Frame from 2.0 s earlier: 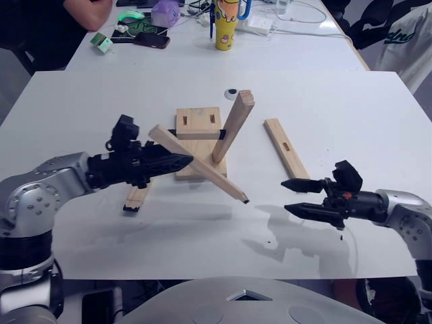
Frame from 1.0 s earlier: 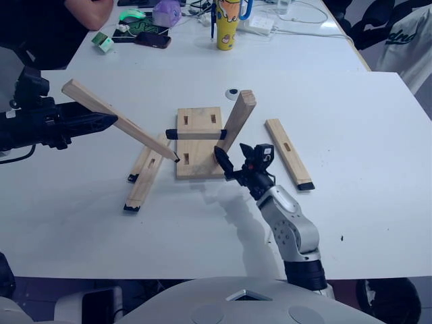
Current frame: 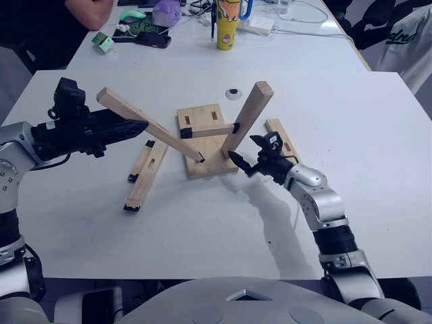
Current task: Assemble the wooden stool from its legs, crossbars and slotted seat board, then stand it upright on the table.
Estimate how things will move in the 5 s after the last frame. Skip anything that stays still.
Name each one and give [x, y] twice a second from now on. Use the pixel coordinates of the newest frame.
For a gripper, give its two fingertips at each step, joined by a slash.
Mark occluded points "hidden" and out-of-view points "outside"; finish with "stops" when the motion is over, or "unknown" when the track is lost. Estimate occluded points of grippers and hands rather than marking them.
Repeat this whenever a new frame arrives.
slotted wooden seat board: [207, 140] [211, 138] [211, 138] [211, 138] [211, 138] [213, 137] [215, 137] [219, 138] stops
wooden stool leg: [149, 125] [157, 129] [158, 116] [170, 123] [175, 126] [180, 128] [188, 126] [195, 129] [196, 128] stops
wooden stool leg: [248, 119] [256, 113] [254, 112] [254, 112] [254, 112] [256, 113] [260, 113] [263, 118] [263, 117] stops
short black-tipped wooden crossbar: [210, 130] [220, 126] [219, 126] [219, 127] [219, 127] [219, 126] [224, 125] [227, 128] [229, 127] stops
left gripper: [149, 124]/[137, 118] [157, 128]/[145, 119] [159, 116]/[146, 106] [173, 123]/[162, 110] [180, 128]/[169, 111] [186, 133]/[177, 115] [194, 129]/[184, 113] [200, 134]/[190, 117] [202, 131]/[192, 114] stops
right gripper: [228, 151]/[250, 136] [238, 152]/[261, 139] [215, 164]/[227, 158] [217, 156]/[222, 154] [217, 153]/[221, 151] [217, 153]/[220, 152] [211, 155]/[215, 154] [209, 163]/[213, 161] [208, 100]/[212, 97] [216, 73]/[219, 71] [211, 113]/[215, 111]

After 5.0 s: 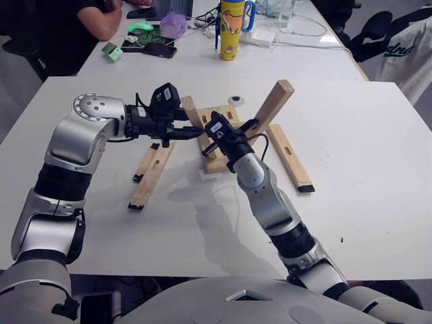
wooden stool leg: [199, 128] [202, 125] [205, 123] [204, 122] [204, 122] [204, 122] [203, 122] [203, 123] [201, 123] [199, 121] [198, 119]
left gripper: [205, 132]/[195, 115] [207, 129]/[198, 113] [209, 127]/[200, 110] [198, 111]/[188, 90] [203, 18]/[190, 15] [211, 7]/[199, 6] [220, 16]/[210, 15] [222, 38]/[214, 36] [159, 13]/[152, 14] [159, 61]/[154, 62] [179, 131]/[175, 132]
right gripper: [211, 113]/[215, 111] [219, 131]/[223, 129] [227, 148]/[231, 146] [227, 150]/[231, 148] [227, 150]/[231, 149] [227, 151]/[231, 149] [227, 151]/[230, 149] [227, 151]/[230, 149] [225, 149]/[228, 148] [222, 152]/[225, 150] [219, 156]/[222, 154]

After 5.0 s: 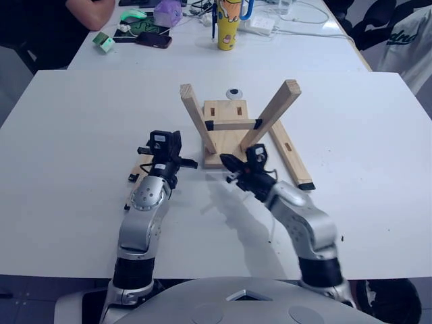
slotted wooden seat board: [227, 134] [227, 133] [227, 132] [228, 131] [228, 131] [226, 132] [223, 143] [244, 172] [244, 169] [244, 168] [235, 168]
wooden stool leg: [198, 119] [197, 119] [198, 117] [199, 114] [199, 113] [194, 113] [187, 108] [233, 96] [229, 95] [228, 95] [245, 98]
wooden stool leg: [270, 115] [270, 115] [269, 114] [269, 113] [269, 113] [265, 114] [238, 125] [204, 140] [202, 137] [201, 136] [199, 119]
short black-tipped wooden crossbar: [234, 125] [233, 124] [233, 123] [234, 122] [234, 121] [229, 121] [213, 124] [223, 121] [220, 119] [219, 118] [224, 113]
wooden stool leg: [289, 153] [289, 153] [289, 153] [289, 153] [289, 153] [289, 153] [293, 154] [309, 156] stops
left gripper: [179, 131]/[175, 132] [160, 90]/[156, 91] [160, 75]/[157, 76] [172, 78]/[169, 79] [180, 96]/[177, 96] [192, 150]/[190, 148] [207, 171]/[206, 168] [201, 165]/[200, 162] [182, 166]/[181, 164] [196, 175]/[195, 173] [209, 168]/[209, 165]
right gripper: [219, 156]/[222, 154] [300, 103]/[304, 102] [312, 89]/[316, 88] [286, 100]/[290, 99] [277, 108]/[281, 106] [265, 118]/[268, 115] [234, 139]/[235, 136] [223, 145]/[225, 142] [260, 138]/[261, 136] [275, 145]/[275, 142] [262, 156]/[263, 154]

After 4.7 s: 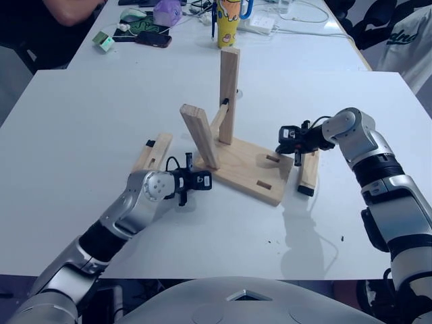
slotted wooden seat board: [244, 169] [228, 168] [224, 163] [215, 162] stops
wooden stool leg: [228, 95] [256, 100] [261, 96] [259, 99] stops
wooden stool leg: [201, 136] [197, 107] [197, 95] [195, 92] stops
short black-tipped wooden crossbar: [219, 118] [227, 110] [229, 103] stops
wooden stool leg: [149, 171] [149, 171] [149, 171] [149, 171] [149, 171] [152, 173] [157, 175] stops
short black-tipped wooden crossbar: [141, 161] [141, 161] [141, 161] [141, 161] [142, 161] [143, 162] [144, 162] [145, 163] [149, 161] [168, 151] [186, 141]
left gripper: [210, 181]/[210, 178] [209, 160]/[208, 157] [207, 152]/[206, 149] [156, 123]/[145, 117] [141, 151]/[132, 145] [143, 164]/[134, 157] [146, 170]/[135, 160] [148, 170]/[137, 161] [152, 167]/[142, 158] [170, 159]/[160, 150] [189, 151]/[178, 142]
right gripper: [275, 151]/[275, 148] [253, 160]/[254, 157] [248, 157]/[249, 154] [241, 155]/[243, 153] [242, 148]/[244, 146] [242, 149]/[243, 147] [240, 153]/[242, 150] [242, 150]/[244, 148] [243, 141]/[246, 139] [235, 129]/[238, 127] [226, 117]/[230, 115]

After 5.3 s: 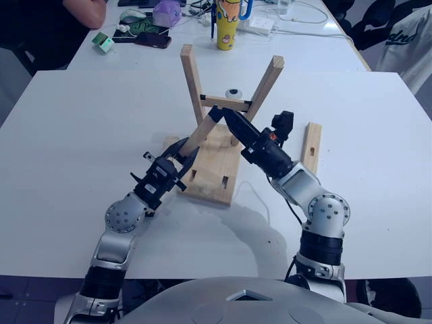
short black-tipped wooden crossbar: [198, 136] [200, 140] [202, 145] [204, 147] [204, 147] [212, 149] [220, 152] [260, 146] [322, 136] [338, 137] [336, 138]
left gripper: [200, 146]/[189, 137] [202, 151]/[192, 141] [204, 155]/[194, 145] [205, 157]/[196, 147] [206, 155]/[196, 146] [198, 147]/[182, 136] [190, 139]/[168, 125] [188, 139]/[164, 124] [192, 145]/[168, 130] [193, 148]/[171, 132] [195, 148]/[173, 132]
right gripper: [221, 110]/[225, 107] [216, 114]/[222, 112] [212, 117]/[219, 116] [209, 120]/[218, 119] [209, 123]/[220, 118] [217, 126]/[228, 122] [226, 129]/[235, 125] [269, 125]/[278, 122] [335, 116]/[344, 114] [355, 120]/[364, 119] [352, 121]/[361, 120]

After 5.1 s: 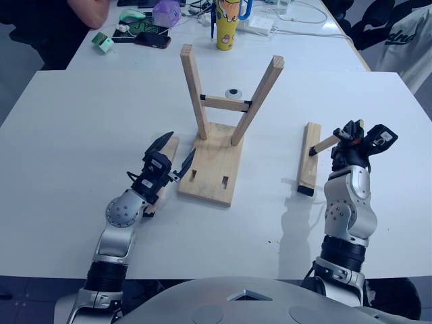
wooden stool leg: [310, 158] [309, 158] [311, 159] [310, 159] [306, 159] [302, 160] [299, 160] stops
short black-tipped wooden crossbar: [336, 138] [333, 137] [335, 138] [328, 136] [320, 134] [315, 138] [312, 138] stops
left gripper: [196, 148]/[173, 132] [199, 145]/[177, 128] [200, 144]/[178, 128] [227, 122]/[201, 104] [260, 97]/[231, 79] [253, 98]/[224, 81] [250, 98]/[222, 81] [248, 99]/[219, 83] [245, 101]/[216, 87] [246, 102]/[217, 88] [247, 95]/[217, 81]
right gripper: [352, 121]/[360, 120] [346, 119]/[354, 119] [346, 120]/[354, 119] [336, 117]/[344, 116] [324, 114]/[334, 115] [314, 126]/[327, 127] [302, 140]/[315, 142] [317, 106]/[327, 107] [350, 38]/[357, 37] [334, 54]/[340, 54] [328, 80]/[333, 80]

